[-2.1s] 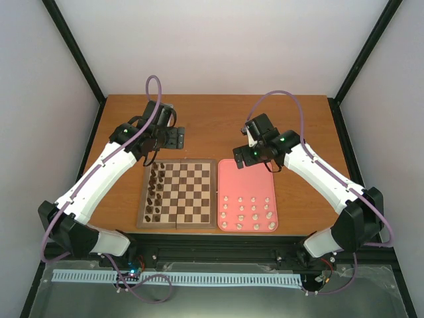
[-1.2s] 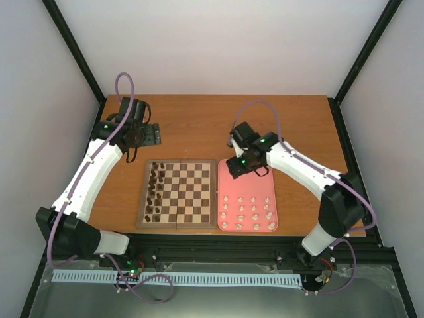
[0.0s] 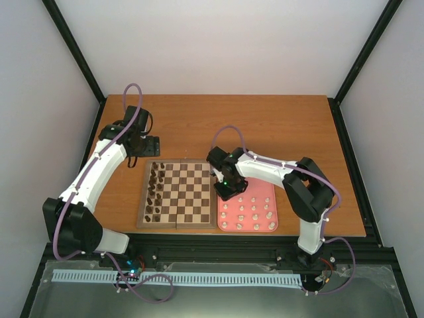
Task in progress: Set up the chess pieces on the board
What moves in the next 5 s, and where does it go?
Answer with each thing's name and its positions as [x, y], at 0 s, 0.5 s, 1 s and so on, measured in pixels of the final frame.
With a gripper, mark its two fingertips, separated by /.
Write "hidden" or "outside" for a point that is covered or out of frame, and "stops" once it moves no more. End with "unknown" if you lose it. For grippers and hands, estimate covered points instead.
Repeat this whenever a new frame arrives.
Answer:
robot's right gripper: [223, 200]/[229, 197] [224, 199]/[228, 196] [225, 194]/[225, 194] [202, 166]/[202, 166] [197, 165]/[197, 164] [198, 164]/[198, 164] [196, 168]/[200, 165] [192, 169]/[204, 162] [216, 180]/[229, 172] [219, 211]/[229, 203] [219, 217]/[227, 211]

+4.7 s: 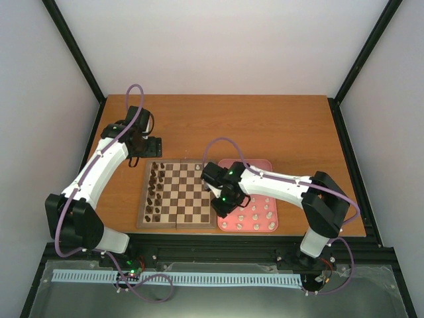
robot's right gripper: [219, 215]/[228, 208] [218, 218]/[225, 212] [221, 216]/[223, 214] [218, 203]/[220, 202] [211, 166]/[212, 165] [205, 163]/[206, 162] [205, 165]/[206, 164] [204, 167]/[208, 164] [203, 167]/[214, 161] [218, 203]/[228, 196] [220, 208]/[228, 202]

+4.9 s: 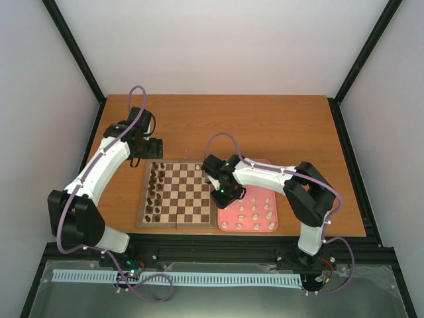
robot's right gripper: [219, 207]/[227, 202] [222, 207]/[227, 204] [226, 206]/[227, 205] [206, 178]/[207, 178] [197, 177]/[198, 176] [199, 175]/[200, 175] [197, 173]/[198, 172] [196, 174]/[199, 172] [192, 170]/[201, 164] [229, 194]/[241, 188] [234, 202]/[244, 198]

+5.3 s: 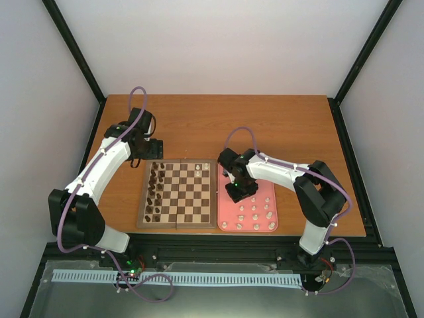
white knight: [241, 217] [241, 217] [241, 217] hidden hidden hidden hidden hidden hidden [206, 173] [205, 173]
robot's right gripper: [234, 201]/[243, 197] [222, 202]/[231, 196] [230, 213]/[240, 207] [237, 219]/[246, 214] [236, 218]/[244, 214] [239, 218]/[243, 216] [236, 210]/[237, 209] [213, 175]/[214, 175] [206, 171]/[207, 170] stops

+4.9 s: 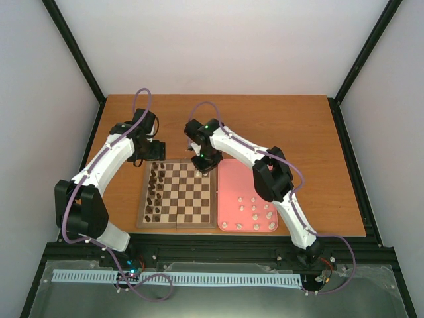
white pawn: [240, 199] [240, 199] [240, 199] [240, 199] [240, 199] [240, 199] [240, 199] hidden hidden hidden [197, 180]
robot's right gripper: [204, 173]/[206, 172] [204, 174]/[207, 173] [203, 175]/[209, 171] [211, 174]/[218, 170] [233, 201]/[243, 196] [236, 200]/[242, 197] [240, 201]/[242, 200] [234, 187]/[235, 187] [202, 180]/[203, 179] [199, 182]/[200, 182] [196, 181]/[197, 180]

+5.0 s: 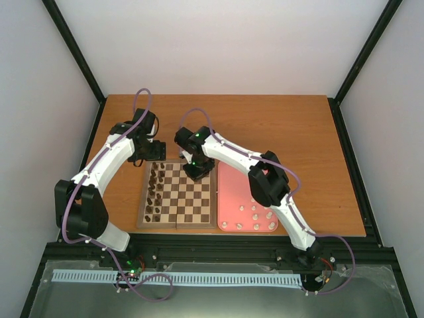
robot's right gripper: [196, 181]/[197, 180] [197, 181]/[198, 181] [197, 182]/[199, 181] [197, 182]/[202, 179] [229, 195]/[238, 191] [237, 208]/[245, 204] [242, 209]/[243, 208] [227, 190]/[228, 190] [203, 186]/[204, 185] [199, 187]/[200, 187] [198, 188]/[199, 188]

